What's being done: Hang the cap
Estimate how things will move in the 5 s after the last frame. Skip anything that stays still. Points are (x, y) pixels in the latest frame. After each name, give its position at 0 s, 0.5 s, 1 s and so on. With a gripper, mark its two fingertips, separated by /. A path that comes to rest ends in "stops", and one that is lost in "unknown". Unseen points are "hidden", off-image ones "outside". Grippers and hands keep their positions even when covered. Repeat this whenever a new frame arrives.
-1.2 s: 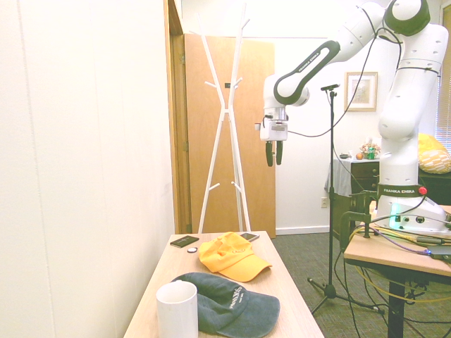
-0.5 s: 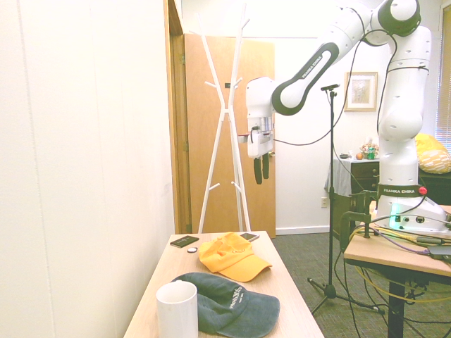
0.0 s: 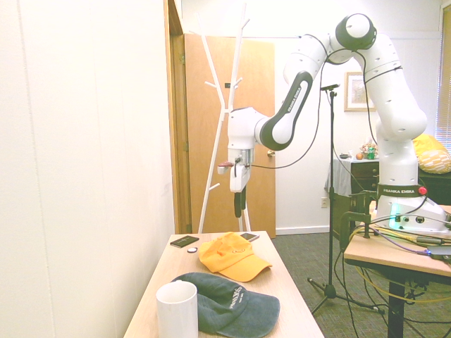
robot gripper: (238, 217)/(243, 209) (237, 243)/(240, 232) (235, 240)/(238, 230) (234, 238)/(236, 231) (235, 237)/(236, 234) (235, 236)/(236, 235) (235, 237)/(236, 235) (235, 237)/(236, 234) (234, 238)/(237, 232) (236, 242)/(240, 232) (236, 245)/(240, 234)

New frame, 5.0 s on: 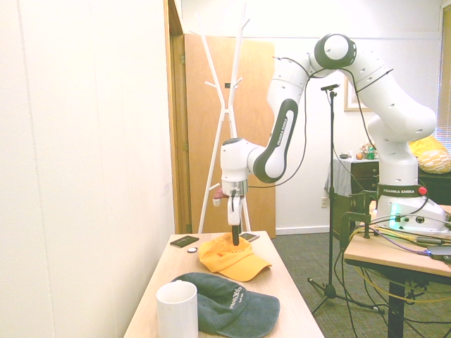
yellow cap: (233, 257) (233, 256) (232, 253) (230, 237) (231, 173) (231, 109) (232, 82) (235, 87) (239, 97) stops
robot gripper: (236, 245)/(240, 234) (236, 243)/(238, 238) (235, 239)/(236, 237) (232, 220)/(234, 218) (233, 157)/(235, 154) (234, 93)/(236, 90) (234, 65)/(236, 62) (232, 71)/(235, 68) (229, 84)/(231, 82) stops

